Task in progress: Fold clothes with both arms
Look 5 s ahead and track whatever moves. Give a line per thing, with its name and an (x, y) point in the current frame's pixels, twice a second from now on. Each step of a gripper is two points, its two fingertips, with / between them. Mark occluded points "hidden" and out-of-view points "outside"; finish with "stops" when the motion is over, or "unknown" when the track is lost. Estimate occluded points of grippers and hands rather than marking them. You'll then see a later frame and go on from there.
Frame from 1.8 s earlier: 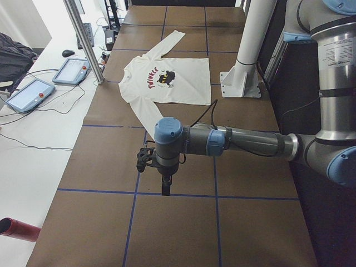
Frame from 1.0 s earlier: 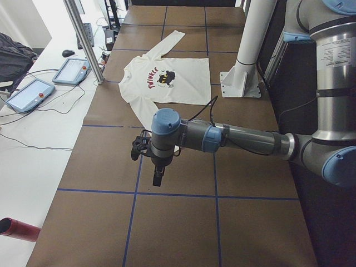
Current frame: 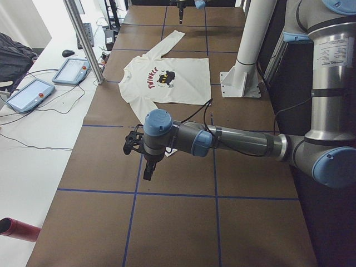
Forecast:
robot's left gripper: (149, 178)/(155, 159) (149, 182)/(155, 163) (149, 183)/(155, 164) (149, 183)/(156, 164) (149, 183)/(156, 164) (149, 183)/(155, 164) (149, 184)/(155, 165) (149, 187)/(155, 167) (150, 187)/(156, 168) (150, 188)/(156, 168) (147, 183)/(153, 164)
robot's right gripper: (181, 26)/(181, 21) (181, 33)/(181, 28) (181, 35)/(181, 30) (181, 35)/(181, 33) (179, 33)/(179, 33) (166, 34)/(166, 33) (147, 41)/(147, 41) (146, 62)/(146, 62) (154, 75)/(154, 75) (160, 81)/(159, 80) (160, 81)/(158, 77)

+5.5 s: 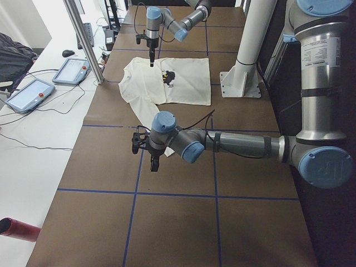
robot's left gripper: (157, 166)/(156, 149) (179, 150)/(174, 137) (181, 151)/(175, 139) (180, 155)/(175, 144) (180, 156)/(175, 146) (179, 154)/(176, 147) (177, 150)/(176, 146) (176, 142)/(175, 142) (164, 127)/(164, 127) (148, 86)/(148, 86) (152, 55)/(152, 55)
robot's right gripper: (151, 64)/(151, 58) (147, 45)/(146, 39) (147, 39)/(146, 33) (147, 39)/(146, 34) (148, 39)/(147, 34) (148, 39)/(147, 34) (148, 39)/(147, 34) (148, 39)/(147, 33) (155, 32)/(154, 27) (162, 28)/(162, 23) (163, 28)/(163, 23)

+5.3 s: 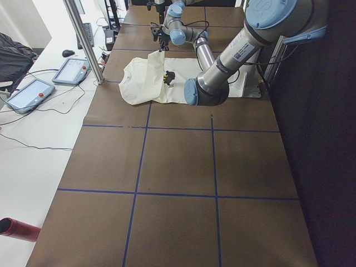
robot's left gripper: (161, 53)/(161, 52) (166, 55)/(166, 55) (169, 54)/(167, 49) (171, 60)/(168, 50) (171, 77)/(171, 67) (176, 93)/(178, 83) (179, 95)/(181, 85) stops
robot's right gripper: (163, 28)/(163, 23) (163, 28)/(164, 23) (163, 28)/(163, 23) (163, 30)/(164, 25) (169, 42)/(171, 37) (185, 52)/(186, 47) (202, 60)/(203, 55) (205, 62)/(206, 56) (205, 62)/(206, 55) (206, 62)/(207, 57) (207, 60)/(207, 60)

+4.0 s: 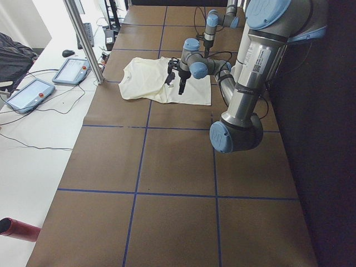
robot's left gripper: (180, 94)/(182, 84) (180, 94)/(182, 84) (180, 94)/(182, 84) (181, 96)/(182, 85) (199, 104)/(196, 94) (210, 104)/(206, 96) (210, 106)/(207, 99) (209, 106)/(207, 101) (209, 105)/(208, 102) (209, 103)/(209, 103) (216, 93)/(216, 93)
robot's right gripper: (205, 62)/(206, 55) (206, 62)/(207, 57) (207, 60)/(207, 60) (207, 59)/(207, 59) (205, 58)/(205, 58) (204, 58)/(204, 58) (204, 58)/(204, 58) (204, 58)/(204, 58) (204, 58)/(204, 57) (204, 57)/(204, 57) (206, 53)/(206, 53)

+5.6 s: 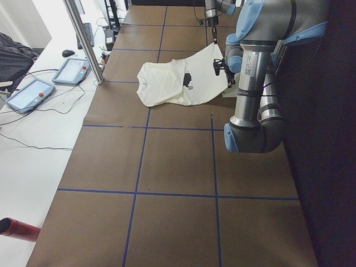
cream long-sleeved shirt: (183, 79) (177, 81) (172, 82) (168, 83) (163, 83) stops
robot's left gripper: (229, 87)/(229, 87) (220, 86)/(220, 86) (204, 82)/(203, 82) (188, 84)/(188, 84) (173, 91)/(173, 91) (160, 98)/(160, 98) (152, 100)/(152, 100) (150, 103)/(150, 102) (149, 103)/(148, 103) (148, 102)/(148, 101) (147, 102)/(146, 96)
robot's right gripper: (216, 44)/(216, 44) (209, 45)/(209, 45) (187, 45)/(187, 45) (163, 47)/(163, 47) (155, 50)/(155, 50) (147, 52)/(147, 52) (142, 55)/(142, 55) (143, 56)/(143, 56) (143, 58)/(143, 58) (144, 60)/(145, 60) (143, 58)/(145, 56)

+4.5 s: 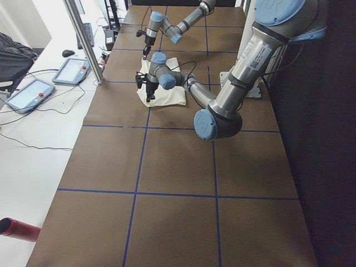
cream long-sleeved shirt: (161, 84) (161, 84) (161, 84) (161, 84) (161, 84) (161, 84) (161, 84) (161, 84) (161, 84) (161, 84) (169, 80)
robot's left gripper: (148, 102)/(148, 101) (147, 102)/(146, 95) (149, 94)/(147, 83) (151, 91)/(149, 80) (151, 90)/(150, 80) (152, 89)/(150, 78) stops
robot's right gripper: (144, 60)/(145, 60) (143, 58)/(145, 56) (156, 59)/(157, 56) (169, 61)/(169, 57) (174, 62)/(174, 59) (179, 60)/(179, 60) (190, 56)/(190, 56) (183, 58)/(182, 56) (173, 57)/(173, 53) (173, 61)/(174, 56) (175, 61)/(175, 60)

